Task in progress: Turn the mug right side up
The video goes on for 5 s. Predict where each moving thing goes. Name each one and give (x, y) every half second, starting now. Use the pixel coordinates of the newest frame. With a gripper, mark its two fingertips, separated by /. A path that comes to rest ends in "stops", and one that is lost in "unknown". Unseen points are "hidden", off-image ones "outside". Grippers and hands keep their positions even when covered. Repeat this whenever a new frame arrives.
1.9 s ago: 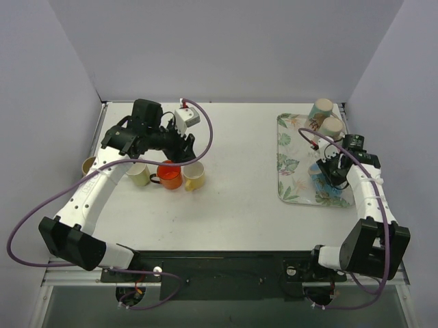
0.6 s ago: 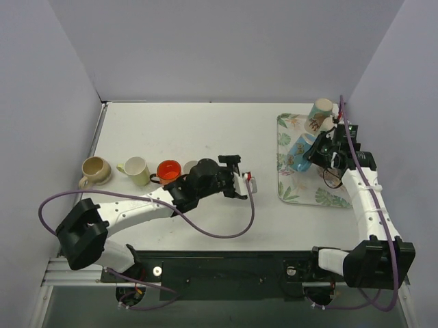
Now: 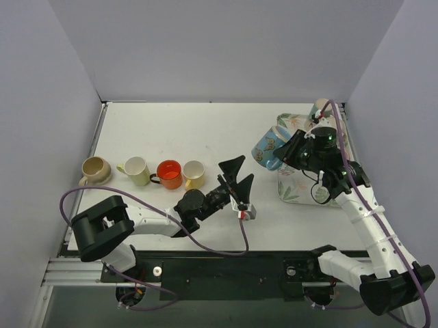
blue butterfly mug: (270, 148) (259, 146) (259, 146) (254, 154) (228, 161) (196, 199) (184, 213) stops
robot's left gripper: (244, 157)/(254, 176) (241, 146)/(249, 160) (244, 150)/(246, 153) (240, 152)/(240, 152) (221, 150)/(221, 150) (195, 191)/(195, 192) (172, 205)/(172, 205) (179, 198)/(182, 204) (187, 164)/(193, 178) (195, 132)/(204, 143) (197, 131)/(206, 142)
robot's right gripper: (275, 153)/(277, 154) (264, 152)/(266, 153) (261, 151)/(263, 152) (258, 154)/(266, 158) (259, 150)/(273, 155) (269, 153)/(293, 158) (276, 161)/(302, 163) (319, 156)/(346, 161) (325, 171)/(347, 158) (343, 181)/(357, 166) (345, 175)/(353, 160)

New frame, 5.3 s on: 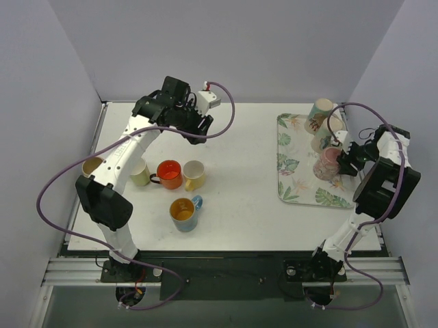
pink patterned mug: (328, 163) (322, 164) (314, 164) (308, 160) (302, 165) (295, 160) (296, 160) (291, 159) (275, 155) (266, 155) (246, 140)
robot's left gripper: (197, 131)/(206, 142) (197, 131)/(206, 142) (196, 137)/(205, 147) (210, 152)/(217, 165) (227, 157)/(232, 176) (242, 167)/(244, 187) (246, 156)/(253, 176) (254, 165)/(261, 185) (254, 153)/(266, 172) (253, 151)/(255, 154) (237, 142)/(239, 145)
robot's right gripper: (338, 171)/(341, 163) (328, 179)/(331, 172) (328, 175)/(329, 174) (314, 168)/(316, 168) (306, 165)/(308, 166) (300, 156)/(301, 157) (289, 146)/(290, 147) (290, 148)/(291, 149) (269, 148)/(269, 149) (260, 147)/(261, 148) (282, 127)/(296, 140)

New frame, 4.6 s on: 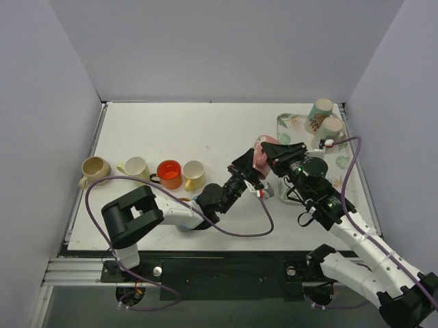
pink patterned mug: (264, 155) (239, 134) (175, 151) (144, 208) (150, 209) stops
cream mug with blue print: (327, 135) (327, 135) (327, 135) (327, 135) (327, 135) (327, 135) (327, 135) (323, 135) (323, 135) (322, 135) (324, 146)
robot's left gripper: (252, 150)/(254, 152) (229, 131)/(231, 134) (164, 133)/(167, 137) (134, 201)/(137, 203) (143, 204)/(145, 206) (139, 183)/(147, 193) (160, 140)/(170, 151) (163, 141)/(173, 151) (163, 140)/(173, 150) (162, 140)/(173, 150) (166, 140)/(176, 150)
robot's right gripper: (262, 146)/(263, 147) (286, 129)/(303, 140) (284, 156)/(308, 162) (285, 170)/(311, 172) (296, 169)/(323, 172) (354, 147)/(370, 169) (356, 121)/(356, 140) (345, 115)/(343, 134) (341, 124)/(341, 139) (333, 128)/(333, 134) (329, 134)/(330, 135)

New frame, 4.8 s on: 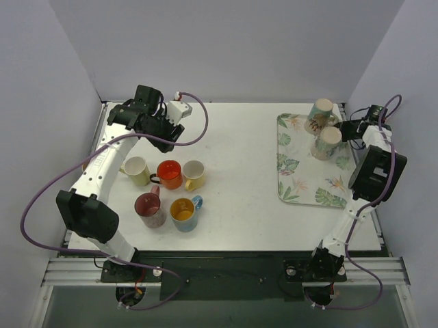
cream mug with blue print: (326, 143) (318, 152) (307, 156) (291, 156) (264, 158) (257, 165) (256, 166) (250, 165) (177, 151) (108, 159) (93, 207)
robot's left gripper: (163, 140)/(173, 150) (180, 142)/(190, 152) (193, 146)/(201, 156) (206, 141)/(212, 153) (211, 141)/(214, 157) (233, 146)/(229, 167) (241, 145)/(236, 165) (242, 168)/(242, 168) (184, 136)/(185, 137) (93, 171)/(95, 172) (96, 206)/(98, 206)
robot's right gripper: (331, 129)/(331, 130) (314, 133)/(315, 134) (302, 146)/(303, 147) (277, 149)/(278, 148) (250, 163)/(250, 162) (245, 170)/(245, 169) (245, 173)/(245, 172) (246, 175)/(247, 174) (260, 160)/(279, 146) (267, 157)/(289, 145) (268, 156)/(291, 145)

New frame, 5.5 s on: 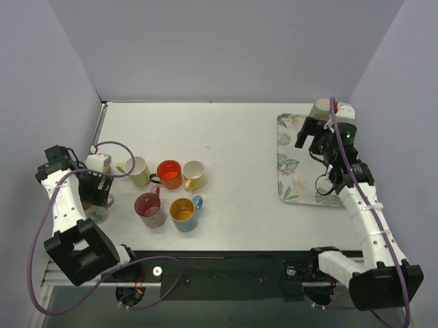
tall teal and cream mug: (319, 116) (319, 116) (319, 116) (318, 117) (315, 128) (303, 143) (288, 149) (272, 159) (258, 171) (257, 176) (254, 179)
robot's left gripper: (87, 199)/(108, 205) (128, 136)/(147, 150) (163, 125)/(180, 140) (162, 128)/(178, 142) (163, 128)/(179, 143) (168, 129)/(183, 144) (179, 133)/(192, 147) (188, 138)/(196, 154) (217, 148)/(216, 171) (239, 162)/(235, 181) (241, 179)/(241, 179)
robot's right gripper: (299, 135)/(324, 139) (342, 100)/(351, 121) (341, 108)/(341, 126) (331, 112)/(330, 121) (325, 110)/(325, 111) (294, 130)/(295, 130) (276, 130)/(277, 130) (251, 155)/(252, 154) (241, 179)/(241, 178) (240, 184)/(240, 183) (245, 185)/(245, 183)

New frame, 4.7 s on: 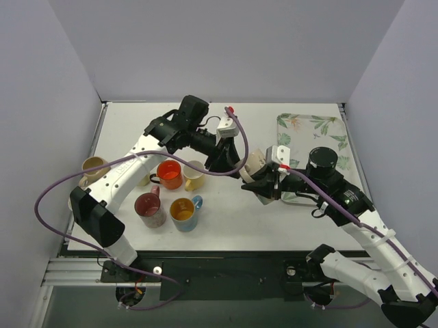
pink patterned mug: (151, 209) (151, 209) (151, 209) (151, 209) (151, 209) (151, 209) (154, 212) (157, 215) stops
tall teal and cream mug: (258, 176) (250, 177) (236, 163) (229, 162) (205, 148) (127, 168) (120, 201) (121, 213) (128, 212) stops
robot's left gripper: (243, 169)/(240, 178) (236, 175)/(236, 175) (230, 164)/(230, 164) (233, 165)/(233, 165) (205, 149)/(205, 150) (122, 166)/(123, 166) (124, 200)/(124, 200) (126, 211)/(127, 212) (122, 197)/(138, 203) (116, 152)/(140, 157) (114, 163)/(139, 162)
robot's right gripper: (242, 185)/(242, 184) (246, 178)/(247, 175) (259, 173)/(268, 163) (274, 173)/(289, 163) (295, 164)/(312, 161) (297, 165)/(314, 162) (295, 165)/(313, 162) (295, 165)/(312, 162) (295, 165)/(312, 162) (304, 173)/(322, 174) (313, 189)/(328, 194)

